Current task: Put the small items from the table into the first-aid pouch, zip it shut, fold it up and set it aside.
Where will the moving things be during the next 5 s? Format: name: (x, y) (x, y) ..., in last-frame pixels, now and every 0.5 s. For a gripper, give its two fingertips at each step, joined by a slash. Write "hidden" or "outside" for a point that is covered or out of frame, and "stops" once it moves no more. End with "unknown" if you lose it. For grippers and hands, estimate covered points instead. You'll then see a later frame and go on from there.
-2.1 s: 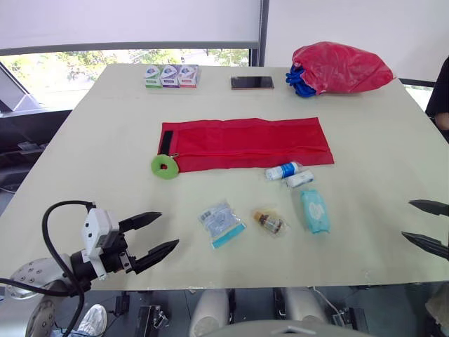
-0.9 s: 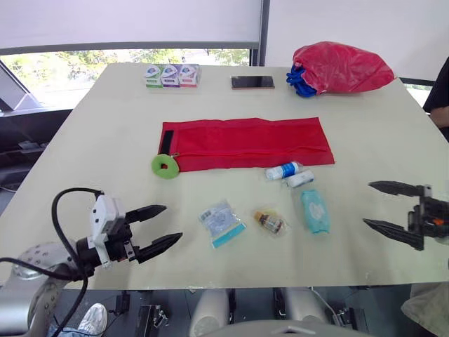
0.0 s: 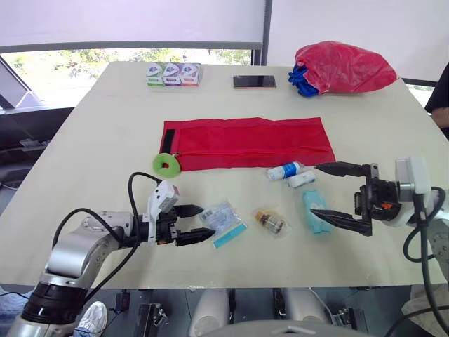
red first-aid pouch: (244, 145) (244, 145) (244, 145) (244, 145) (244, 145) (244, 145) (244, 145) (245, 144) (246, 143) (253, 143) (261, 144)
clear packet with blue strip: (223, 224) (227, 224) (232, 225) (236, 202) (248, 184) (254, 178) (266, 178) (273, 174) (279, 168) (275, 170) (271, 173)
left gripper: (204, 209)/(216, 231) (213, 207)/(224, 224) (216, 211)/(219, 214) (219, 188)/(222, 191) (234, 170)/(236, 173) (240, 163)/(242, 166) (227, 148)/(232, 157) (201, 139)/(211, 156) (173, 133)/(189, 158) (187, 140)/(199, 155) (201, 146)/(208, 153)
right gripper: (314, 166)/(309, 210) (311, 165)/(306, 208) (303, 163)/(297, 203) (280, 164)/(270, 194) (261, 177)/(250, 192) (253, 180)/(250, 185) (262, 182)/(260, 184) (269, 177)/(267, 179) (274, 171)/(272, 173) (270, 172)/(268, 174) (265, 174)/(263, 176)

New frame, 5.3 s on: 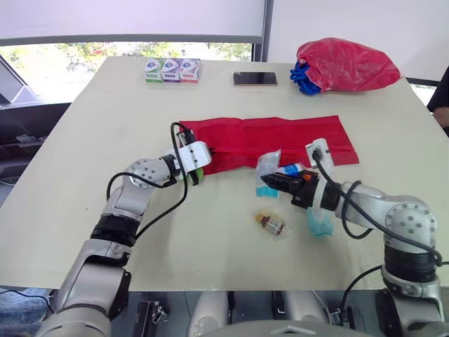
red first-aid pouch: (265, 144) (269, 145) (274, 146) (276, 148) (271, 149) stops
clear packet with blue strip: (268, 174) (255, 170) (243, 166) (234, 168) (230, 172) (231, 167) (230, 158) (232, 157) (233, 158) (233, 162) (229, 163)
left gripper: (210, 150)/(213, 152) (218, 151)/(221, 153) (226, 152)/(229, 155) (229, 157)/(232, 160) (227, 163)/(230, 166) (229, 162)/(232, 165) (234, 163)/(237, 166) (234, 163)/(237, 166) stops
right gripper: (262, 176)/(260, 178) (251, 169)/(249, 171) (239, 163)/(237, 165) (231, 164)/(229, 166) (227, 168)/(225, 170) (226, 164)/(224, 166) (230, 158)/(228, 161) (231, 157)/(229, 160) (235, 161)/(233, 164) (235, 170)/(233, 172) (233, 168)/(231, 171)

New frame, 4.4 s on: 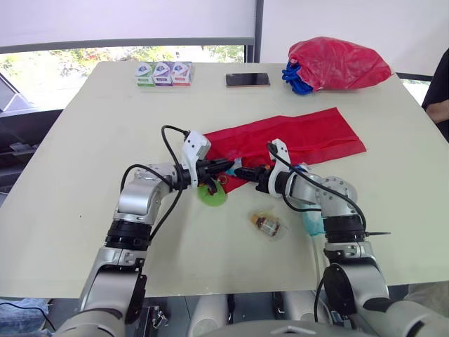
red first-aid pouch: (273, 147) (272, 147) (270, 147) (266, 146) (264, 146) (243, 157) (242, 155) (240, 154) (241, 154) (244, 155) (246, 156)
clear packet with blue strip: (234, 162) (229, 163) (225, 164) (220, 165) (221, 168) (190, 178) (185, 175) (179, 171) stops
white bottle with blue label: (292, 171) (292, 171) (292, 171) (292, 171) (292, 171) (292, 176) (294, 176) (295, 176) (297, 177) stops
white wrapped gauze roll: hidden hidden hidden hidden hidden (302, 185) (304, 186) (306, 187) (308, 187) (309, 187) (312, 188)
left gripper: (232, 161)/(235, 163) (231, 162)/(234, 164) (229, 163)/(232, 166) (231, 166)/(234, 169) (232, 168)/(235, 171) (201, 181)/(203, 184) (211, 164)/(216, 176) (221, 146)/(229, 169) (232, 146)/(239, 163) (242, 156)/(245, 160) (243, 157)/(246, 160)
right gripper: (236, 170)/(234, 172) (233, 168)/(231, 171) (231, 167)/(229, 170) (228, 165)/(226, 168) (232, 165)/(230, 168) (276, 149)/(274, 152) (303, 148)/(294, 160) (329, 147)/(313, 169) (344, 148)/(323, 173) (352, 152)/(330, 177) (361, 157)/(343, 187)

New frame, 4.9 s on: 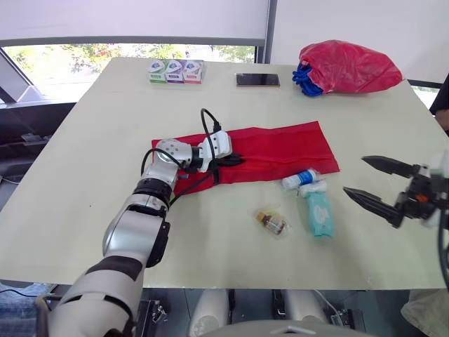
red first-aid pouch: (246, 157) (246, 156) (246, 154) (246, 153) (247, 152) (248, 152) (249, 152) (252, 153) (256, 153) (260, 155) (267, 160)
clear packet with blue strip: (181, 168) (181, 167) (181, 166) (181, 165) (182, 164) (183, 164) (184, 164) (187, 163) (192, 162) (195, 163) (199, 166)
white bottle with blue label: (299, 179) (298, 179) (297, 178) (298, 179) (297, 178) (286, 178) (268, 178) (257, 168) (255, 157) (259, 150) (265, 158)
left gripper: (243, 157)/(246, 161) (242, 154)/(246, 158) (242, 150)/(246, 154) (242, 149)/(245, 152) (242, 149)/(245, 152) (244, 149)/(247, 152) (245, 148)/(249, 152) (248, 148)/(252, 151) (253, 147)/(256, 150) (255, 149)/(258, 152) (259, 156)/(262, 159)
right gripper: (361, 158)/(342, 187) (359, 154)/(344, 186) (356, 151)/(345, 184) (313, 149)/(309, 180) (302, 163)/(302, 180) (290, 173)/(290, 180) (273, 179)/(272, 184) (260, 169)/(257, 174) (254, 157)/(251, 161) (256, 150)/(254, 154) (260, 158)/(258, 161)

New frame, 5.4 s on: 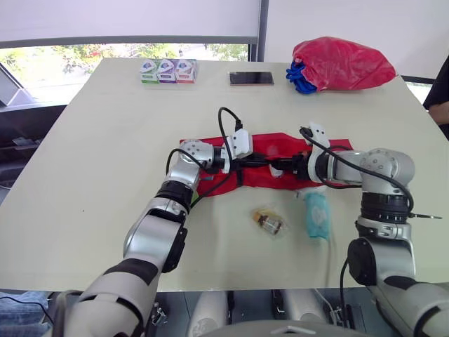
red first-aid pouch: (275, 164) (271, 162) (268, 160) (268, 159) (268, 159) (267, 158) (267, 158) (264, 157) (259, 154) (255, 152) (245, 147)
white bottle with blue label: (274, 161) (268, 163) (267, 162) (264, 155) (260, 152) (259, 150) (258, 146) (255, 144) (251, 142) (246, 140) (239, 137)
left gripper: (267, 158)/(271, 161) (263, 153)/(266, 157) (261, 152)/(265, 155) (263, 152)/(266, 156) (262, 153)/(266, 157) (261, 154)/(265, 157) (262, 154)/(265, 157) (258, 152)/(262, 155) (253, 149)/(256, 152) (247, 145)/(250, 148) (243, 143)/(246, 146)
right gripper: (269, 160)/(267, 164) (260, 174)/(257, 178) (260, 176)/(258, 179) (258, 167)/(256, 170) (257, 165)/(255, 168) (257, 164)/(255, 167) (256, 159)/(254, 161) (287, 158)/(283, 168) (340, 161)/(333, 182) (394, 164)/(382, 196) (365, 157)/(357, 188)

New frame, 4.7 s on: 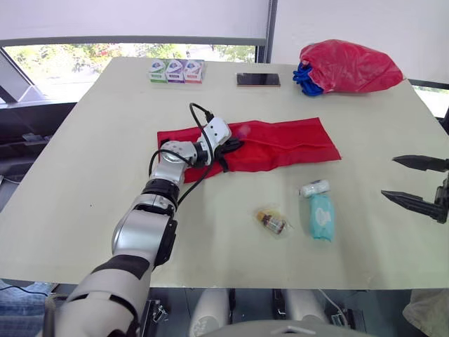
red first-aid pouch: (246, 147) (245, 147) (246, 147) (253, 149) (267, 154) (275, 159) (276, 160) (275, 159) (273, 158) (270, 159) (268, 159)
white bottle with blue label: (239, 136) (239, 137) (240, 137) (247, 138) (260, 142) (266, 146) (266, 147) (265, 146) (264, 145) (261, 146) (259, 147)
white wrapped gauze roll: (314, 188) (314, 188) (315, 188) (296, 173) (279, 164) (276, 163) (275, 161) (277, 156) (277, 150) (274, 150) (271, 150)
left gripper: (241, 140)/(244, 143) (245, 145)/(248, 148) (246, 145)/(249, 148) (253, 145)/(255, 148) (265, 147)/(268, 150) (271, 149)/(274, 152) (271, 152)/(274, 155) (271, 153)/(274, 156) (270, 153)/(273, 157) (266, 154)/(269, 157) (262, 155)/(265, 158)
right gripper: (391, 159)/(380, 191) (347, 157)/(341, 187) (328, 175)/(327, 190) (303, 174)/(302, 181) (283, 168)/(280, 172) (270, 163)/(267, 167) (276, 170)/(274, 173) (279, 167)/(276, 170) (279, 157)/(277, 163) (310, 162)/(309, 183) (341, 166)/(341, 203)

